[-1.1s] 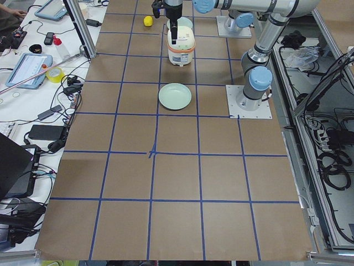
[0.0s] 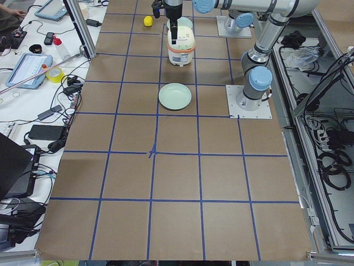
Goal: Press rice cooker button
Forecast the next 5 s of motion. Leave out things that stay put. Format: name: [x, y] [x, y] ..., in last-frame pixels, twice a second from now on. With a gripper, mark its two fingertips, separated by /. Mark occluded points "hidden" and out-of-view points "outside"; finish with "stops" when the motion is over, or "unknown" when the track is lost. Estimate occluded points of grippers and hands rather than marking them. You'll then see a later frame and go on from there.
white rice cooker lid: [181, 37] [181, 37] [181, 37] [181, 37] [181, 37] [181, 37] [181, 36] [182, 34] [182, 31] stops
right gripper: outside outside outside outside [181, 16]/[181, 15] [181, 22]/[181, 21] [181, 27]/[181, 26] [181, 23]/[181, 21] [181, 18]/[181, 17] [181, 16]/[181, 14] outside

